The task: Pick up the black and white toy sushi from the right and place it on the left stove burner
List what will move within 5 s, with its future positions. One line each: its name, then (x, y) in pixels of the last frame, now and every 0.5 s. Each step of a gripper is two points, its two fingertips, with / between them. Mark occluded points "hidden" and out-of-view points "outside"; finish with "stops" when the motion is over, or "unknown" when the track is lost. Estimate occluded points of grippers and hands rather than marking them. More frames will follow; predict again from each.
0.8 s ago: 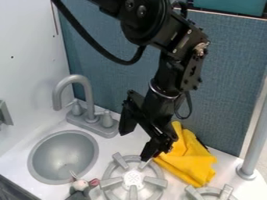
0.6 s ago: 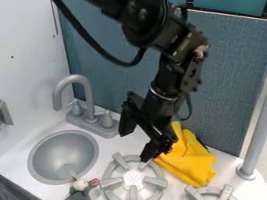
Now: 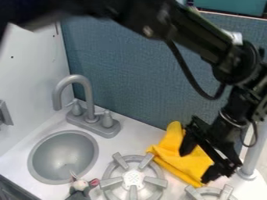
black and white toy sushi: hidden hidden hidden hidden hidden hidden hidden (181, 185) (139, 179) (125, 172) (130, 169)
black robot gripper: (182, 155)/(204, 182) (192, 176)/(212, 193) (201, 191)/(221, 198) (209, 197)/(228, 198) (207, 197)/(224, 198) (205, 198)/(215, 198) (194, 192)/(201, 198) (173, 181)/(180, 197) (128, 177)/(136, 193) (115, 171)/(122, 184) (120, 168)/(128, 180)

